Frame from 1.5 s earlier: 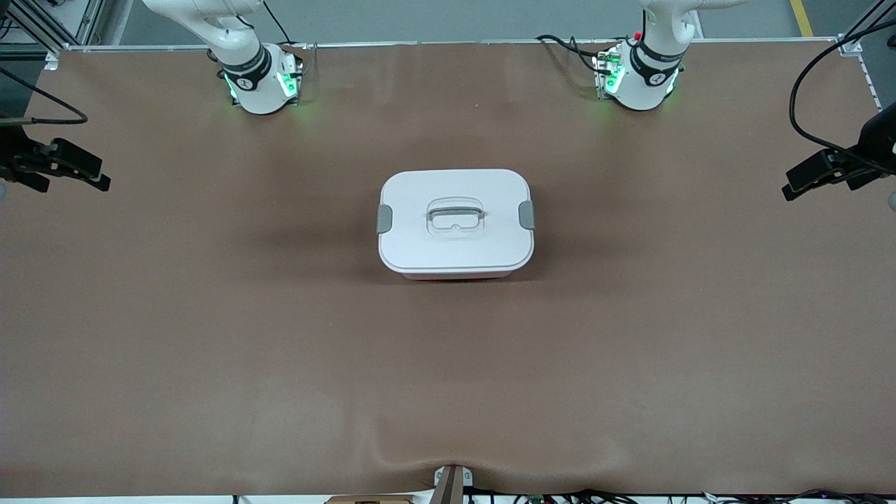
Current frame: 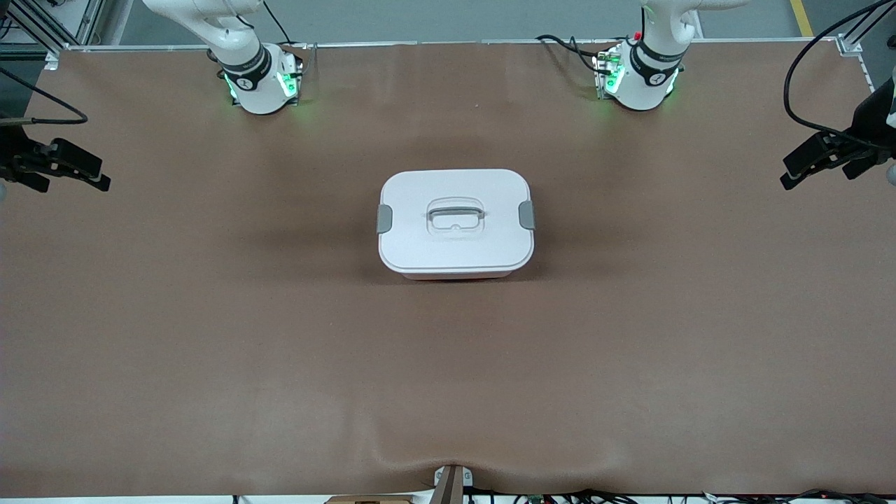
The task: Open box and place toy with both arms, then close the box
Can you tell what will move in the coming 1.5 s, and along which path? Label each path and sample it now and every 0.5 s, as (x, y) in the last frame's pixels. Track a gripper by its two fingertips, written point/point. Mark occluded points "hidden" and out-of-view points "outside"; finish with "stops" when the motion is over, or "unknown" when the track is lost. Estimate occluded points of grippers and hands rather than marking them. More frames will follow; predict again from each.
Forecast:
robot's left gripper: (786, 186)/(844, 176) (774, 176)/(830, 168) (770, 166)/(826, 161) (771, 165)/(827, 160)

